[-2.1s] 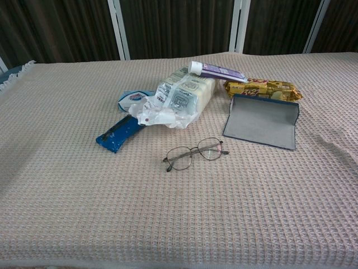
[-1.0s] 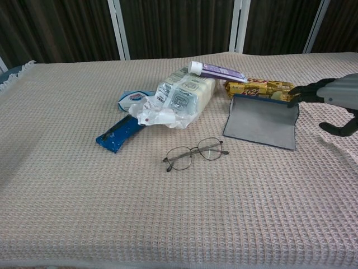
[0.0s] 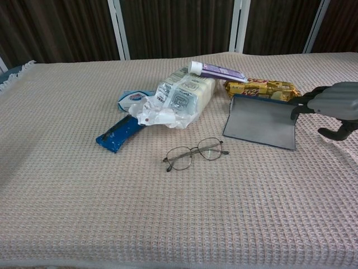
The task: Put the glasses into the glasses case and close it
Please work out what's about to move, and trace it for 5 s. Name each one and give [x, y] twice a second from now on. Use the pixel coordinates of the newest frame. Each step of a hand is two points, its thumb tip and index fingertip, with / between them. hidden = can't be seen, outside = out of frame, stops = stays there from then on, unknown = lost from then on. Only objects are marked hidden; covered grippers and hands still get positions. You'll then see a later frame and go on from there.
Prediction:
wire-frame glasses: [195, 154] [195, 154] [195, 154] [195, 154] [195, 154] [195, 154] [195, 154] [195, 154] [196, 155] [199, 156] [205, 145]
dark blue glasses case: [262, 121] [283, 120] [299, 119] [305, 119] stops
silver robot hand: [319, 131]/[293, 119] [336, 124]/[310, 114] [338, 115]/[316, 106] [332, 114]/[307, 97] [306, 123]/[279, 97] [230, 137]/[213, 120] [211, 141]/[200, 133] [206, 152]/[196, 142] [199, 153]/[194, 147] [197, 152]/[197, 150] [204, 140]/[205, 139]

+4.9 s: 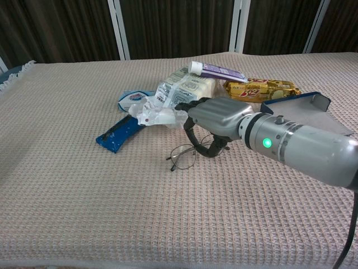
wire-frame glasses: [197, 152] [237, 115] [291, 103] [304, 108] [299, 110] [292, 112] stops
silver robot hand: [196, 147]/[197, 146] [237, 112]/[237, 110] [289, 99]/[289, 98] [304, 104]/[304, 103] [299, 108]/[298, 106] [290, 105]/[285, 101] [312, 113]/[295, 90] [337, 135]/[317, 110] [338, 146]/[329, 128] [333, 143]/[326, 129] [331, 141]/[324, 127]

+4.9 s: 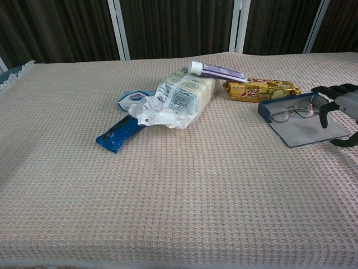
wire-frame glasses: [292, 112] [291, 110] [290, 109] [285, 106] [282, 103] [281, 104] [289, 112] [302, 126] [308, 131] hidden hidden
dark blue glasses case: [302, 119] [301, 118] [300, 117] [294, 111] [288, 106] [287, 105] [296, 111] [308, 125] [314, 130] [314, 127] [312, 127]
silver robot hand: [331, 141]/[324, 127] [328, 139]/[324, 127] [327, 137]/[322, 124] [321, 130]/[318, 121] [313, 121]/[311, 113] [309, 118]/[308, 114] [316, 119]/[315, 115] [333, 131]/[331, 124] [335, 124]/[334, 119] [326, 117]/[326, 112] [325, 113]/[315, 105]

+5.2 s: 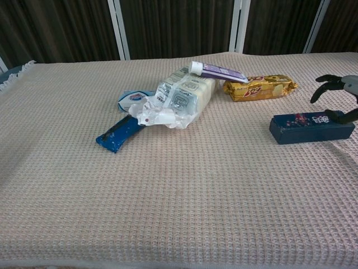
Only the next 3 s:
silver robot hand: [326, 112]/[312, 102] [324, 113]/[311, 97] [329, 125]/[314, 111] [330, 131]/[316, 117] [332, 128]/[318, 114] outside outside

